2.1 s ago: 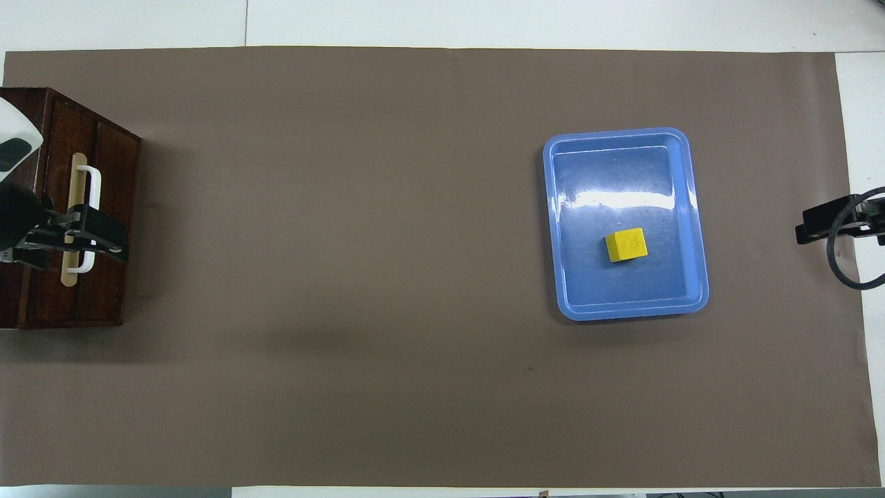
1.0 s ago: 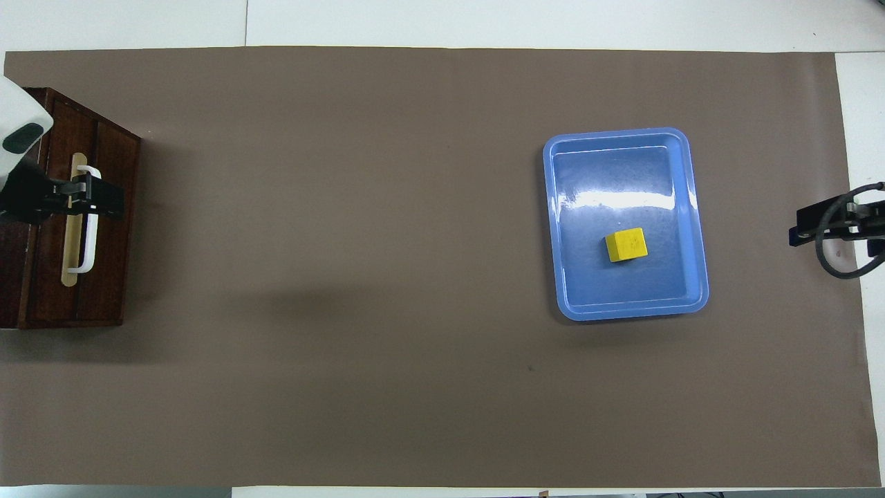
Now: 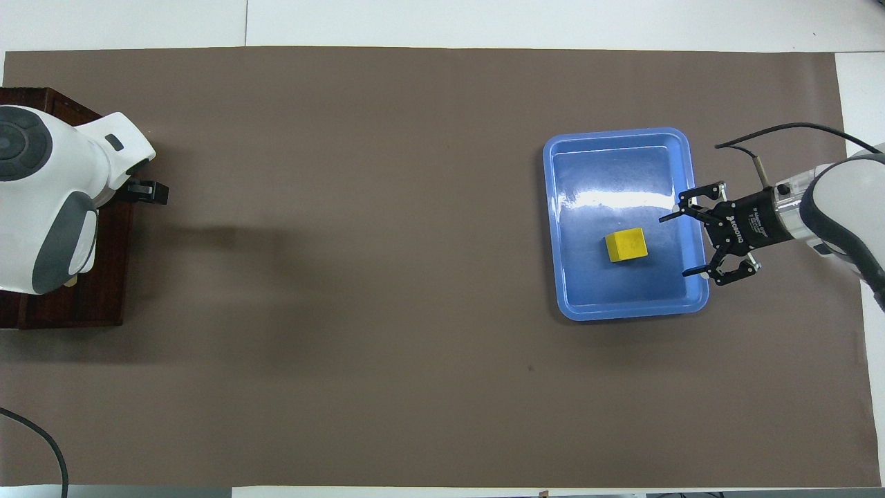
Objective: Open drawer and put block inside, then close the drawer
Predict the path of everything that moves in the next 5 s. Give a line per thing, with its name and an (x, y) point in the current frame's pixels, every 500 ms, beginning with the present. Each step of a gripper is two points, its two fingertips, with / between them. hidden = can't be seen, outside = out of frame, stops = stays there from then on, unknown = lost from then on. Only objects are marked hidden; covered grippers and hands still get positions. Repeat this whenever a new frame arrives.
yellow block: (626, 245) (626, 246) (625, 246) (625, 246) (625, 246) (625, 246) (625, 242) (598, 215) (523, 199) (434, 194) (432, 192)
wooden drawer with white handle: (17, 217) (17, 217) (57, 218) (116, 219) stops
robot's left gripper: (149, 192)/(85, 184) (150, 198)/(87, 189) (182, 192)/(121, 186) (260, 203)/(202, 200) (263, 189)/(201, 197) (290, 174)/(245, 218) (314, 181)/(292, 239) (327, 185)/(315, 245) (340, 181)/(335, 242) (393, 177)/(397, 236) (416, 176)/(421, 234)
robot's right gripper: (683, 270)/(661, 221) (655, 272)/(638, 225) (658, 260)/(642, 213) (643, 257)/(627, 210) (642, 260)/(623, 214) (640, 259)/(623, 219) (634, 255)/(622, 228) (625, 226)/(615, 197) (520, 204)/(514, 171) (443, 209)/(438, 175) (441, 208)/(437, 174)

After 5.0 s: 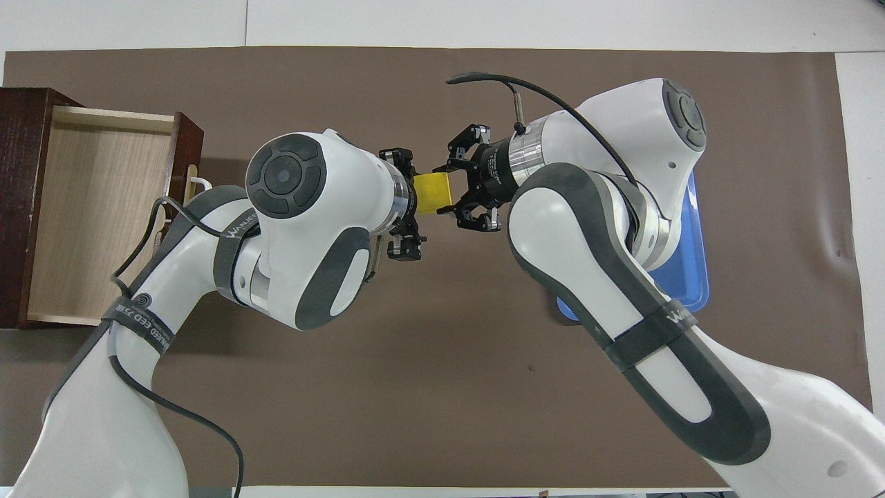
yellow block: (431, 192) (433, 194) (427, 193) (346, 185) (160, 162) (129, 206) (121, 225) hidden (87, 227) hidden hidden
wooden drawer with white handle: (116, 219) (116, 219) (116, 219) (116, 219) (116, 219) (116, 219) (116, 219) (116, 219) (97, 217) (44, 217) (17, 219)
robot's left gripper: (415, 177)/(420, 234) (424, 178)/(429, 212) (423, 178)/(429, 212) (358, 167)/(361, 202) (129, 140)/(131, 180) (105, 188)/(102, 223) (108, 190)/(105, 242) (203, 173)/(194, 232) (171, 186)/(163, 242) (99, 183)/(88, 240) (86, 184)/(64, 239)
robot's right gripper: (441, 208)/(437, 174) (441, 210)/(437, 176) (444, 212)/(439, 168) (466, 211)/(460, 150) (611, 222)/(574, 170) (744, 200)/(678, 188) (839, 228)/(762, 228) (851, 240)/(774, 239) stops

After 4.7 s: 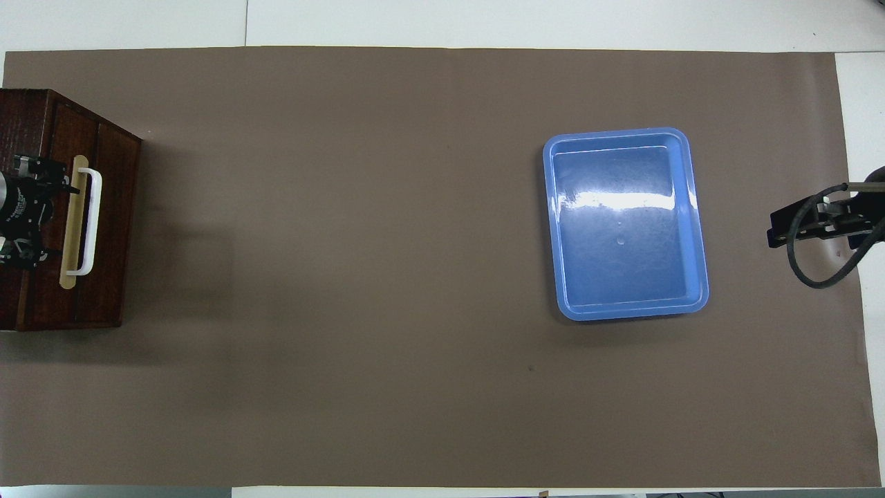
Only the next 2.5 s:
robot's left gripper: (69, 189)/(53, 245) (114, 175)/(88, 230) (124, 211)/(56, 240) (134, 231)/(62, 243) (133, 238)/(60, 245) (136, 239)/(64, 243)

